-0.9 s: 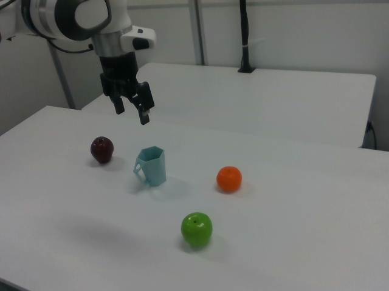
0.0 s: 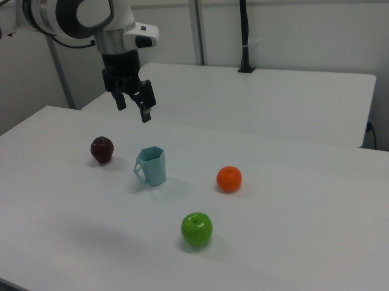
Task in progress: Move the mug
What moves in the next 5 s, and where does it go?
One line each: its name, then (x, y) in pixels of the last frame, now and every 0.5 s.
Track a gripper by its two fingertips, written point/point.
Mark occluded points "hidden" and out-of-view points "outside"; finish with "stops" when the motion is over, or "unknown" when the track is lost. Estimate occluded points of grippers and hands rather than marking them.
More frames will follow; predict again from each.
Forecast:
light blue mug: (151, 166) (151, 166) (151, 166) (151, 166) (151, 166) (151, 166) (151, 166) (152, 166) (152, 165) (150, 168) (145, 174)
gripper: (146, 121)/(124, 110) (146, 119)/(124, 106) (155, 128)/(135, 114) (143, 144)/(123, 132) (137, 160)/(119, 150) (140, 167)/(123, 158) (142, 169)/(127, 163) (144, 175)/(129, 169) (142, 175)/(134, 172) (142, 175)/(136, 172) (141, 171)/(135, 169)

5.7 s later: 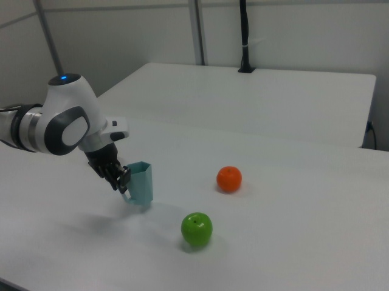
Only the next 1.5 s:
light blue mug: (137, 183) (133, 190) (130, 198) (129, 199)
gripper: (124, 191)/(118, 188) (117, 207)/(111, 205) (121, 209)/(104, 202) (120, 190)/(98, 181)

